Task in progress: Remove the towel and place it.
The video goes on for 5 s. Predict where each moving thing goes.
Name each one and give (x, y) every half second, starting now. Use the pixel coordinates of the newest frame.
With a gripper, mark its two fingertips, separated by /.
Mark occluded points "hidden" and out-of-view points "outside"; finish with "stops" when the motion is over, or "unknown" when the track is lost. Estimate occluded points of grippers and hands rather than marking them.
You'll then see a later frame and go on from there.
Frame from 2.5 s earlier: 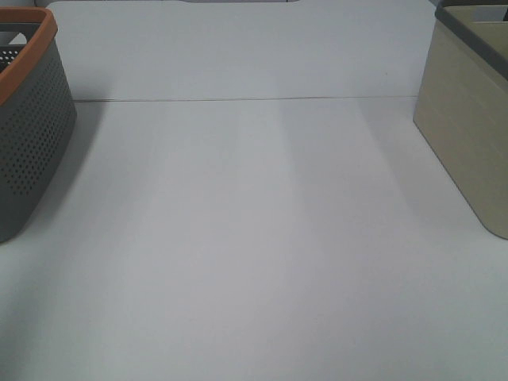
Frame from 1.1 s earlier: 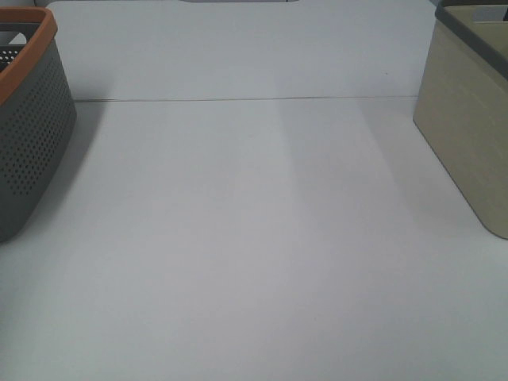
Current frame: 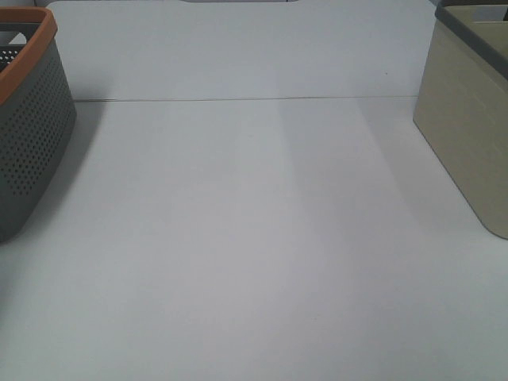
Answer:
dark navy towel: hidden hidden hidden hidden hidden hidden hidden (124, 49) (216, 65) (243, 88) (279, 79)
right gripper: outside outside outside outside outside outside outside outside (341, 94)/(365, 81) (329, 67)/(353, 66) (324, 41)/(347, 50)

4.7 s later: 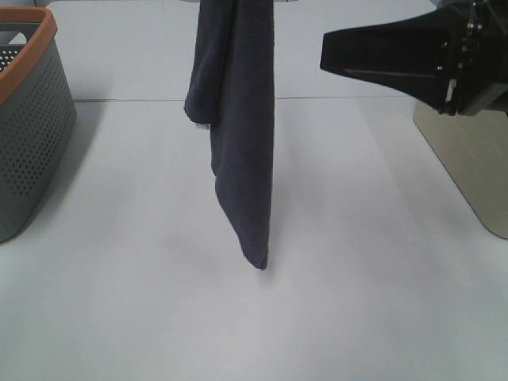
dark navy towel: (238, 97) (294, 72) (276, 76) (286, 73) (280, 71) (270, 80) (283, 87) (279, 90) (259, 89) (259, 92) (253, 62)
right gripper: (321, 52)/(346, 57) (323, 39)/(346, 49) (306, 67)/(327, 76) (276, 90)/(296, 94) (249, 98)/(266, 100) (238, 105)/(249, 107) (248, 138)/(252, 140) (312, 116)/(315, 117) (375, 73)/(379, 75) (372, 21)/(376, 23) outside

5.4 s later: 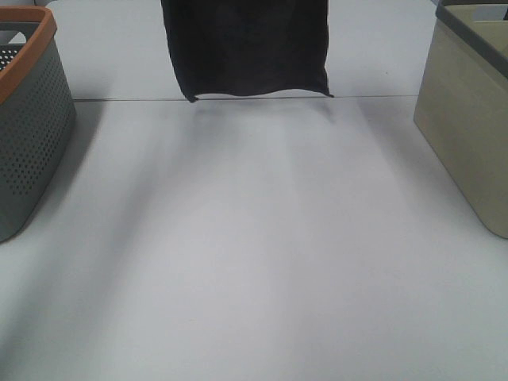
dark navy towel: (248, 36) (235, 77) (237, 141) (241, 161) (245, 182) (249, 201) stops
left gripper: outside (161, 48)/(167, 51) (156, 128)/(163, 130) (148, 150)/(154, 153) (140, 172)/(146, 175) (131, 193)/(138, 197) (122, 188)/(143, 204) (113, 163)/(158, 187) (99, 72)/(156, 87) (16, 0)/(65, 13) outside
right gripper: outside (315, 90)/(320, 93) (327, 155)/(333, 157) (330, 186)/(349, 188) (334, 217)/(366, 218) (336, 244)/(381, 245) (336, 220)/(385, 223) (337, 178)/(388, 182) (343, 73)/(398, 84) (437, 0)/(489, 6) outside

